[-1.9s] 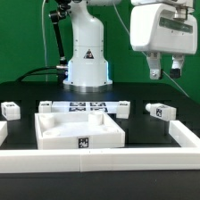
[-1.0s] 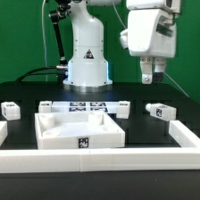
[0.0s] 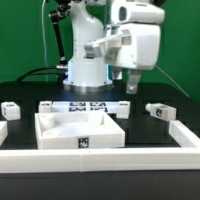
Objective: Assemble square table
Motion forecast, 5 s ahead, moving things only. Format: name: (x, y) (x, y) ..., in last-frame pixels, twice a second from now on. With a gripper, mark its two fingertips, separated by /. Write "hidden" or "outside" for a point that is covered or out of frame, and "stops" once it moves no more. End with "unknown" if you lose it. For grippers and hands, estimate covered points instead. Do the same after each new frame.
white square tabletop: (78, 130) (78, 130) (78, 130) (78, 130) (78, 130) (78, 130) (78, 130) (77, 130) (93, 131) (118, 132) (134, 136)
gripper: (129, 92)/(117, 88) (112, 97)/(103, 92) (91, 103)/(83, 96) (83, 111)/(78, 103) (77, 118)/(72, 109) (76, 126)/(72, 115) (75, 122)/(74, 119) (74, 121)/(74, 120) (88, 121)/(87, 120) (114, 122)/(113, 121) (131, 126)/(131, 125)

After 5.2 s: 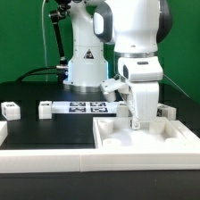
gripper: (135, 127)/(134, 126) (136, 129)/(134, 125) (133, 128)/(129, 117) (146, 108)/(144, 100) (146, 108)/(144, 100) (151, 110)/(146, 102) (151, 110)/(146, 102) (149, 109)/(152, 101) (151, 106)/(167, 100) (155, 105)/(174, 100) (159, 106)/(177, 101)

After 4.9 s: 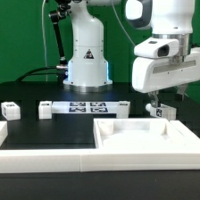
white table leg: (162, 112) (162, 112) (162, 112) (162, 112) (162, 112) (162, 112) (165, 110) (155, 100) (145, 91) (146, 92) (141, 86)
gripper: (159, 106)/(178, 101) (158, 105)/(176, 100) (156, 106)/(174, 100) (157, 106)/(174, 99) (160, 112)/(178, 105) (160, 112)/(177, 105) (166, 111)/(173, 108) (163, 107)/(170, 103) (143, 91)/(151, 86) (144, 95)/(152, 89) (135, 83)/(144, 78)

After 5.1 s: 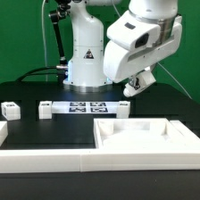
white table leg: (140, 84) (140, 84) (141, 83) (142, 83) (140, 89) (142, 94) (153, 97) (173, 101) (160, 106) (167, 109) (175, 112)
gripper: (135, 84)/(144, 79) (123, 79)/(134, 74) (122, 81)/(133, 77) (138, 82)/(149, 77) (131, 86)/(143, 82) (137, 92)/(149, 88) (141, 95)/(153, 91) (161, 98)/(173, 94) (151, 103)/(164, 100) (163, 106)/(176, 102) (164, 109)/(177, 105)

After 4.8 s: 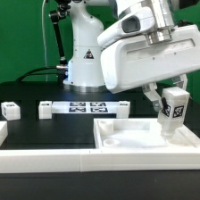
white table leg: (173, 111) (177, 112) (179, 115) (177, 117) (176, 119) (177, 122) stops
gripper: (164, 109)/(177, 104) (169, 109)/(182, 105) (172, 111)/(184, 106) (168, 114)/(181, 110) (168, 116)/(180, 112) (167, 119)/(180, 116) (166, 120)/(181, 116) (158, 122)/(188, 115) (158, 113)/(187, 107) (164, 112)/(193, 102) (169, 111)/(197, 98)

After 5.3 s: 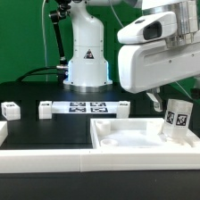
white square tabletop: (139, 138) (139, 138) (139, 138) (139, 138) (139, 138) (139, 138) (139, 138) (139, 138) (141, 138) (144, 137) (144, 137)
gripper: (165, 109)/(194, 99) (164, 110)/(194, 100) (165, 111)/(198, 106) (164, 112)/(196, 106) (156, 116)/(187, 109) (163, 115)/(194, 109) (163, 114)/(186, 109) (168, 113)/(182, 110) (169, 112)/(186, 110) (170, 112)/(187, 112) (170, 111)/(185, 113)

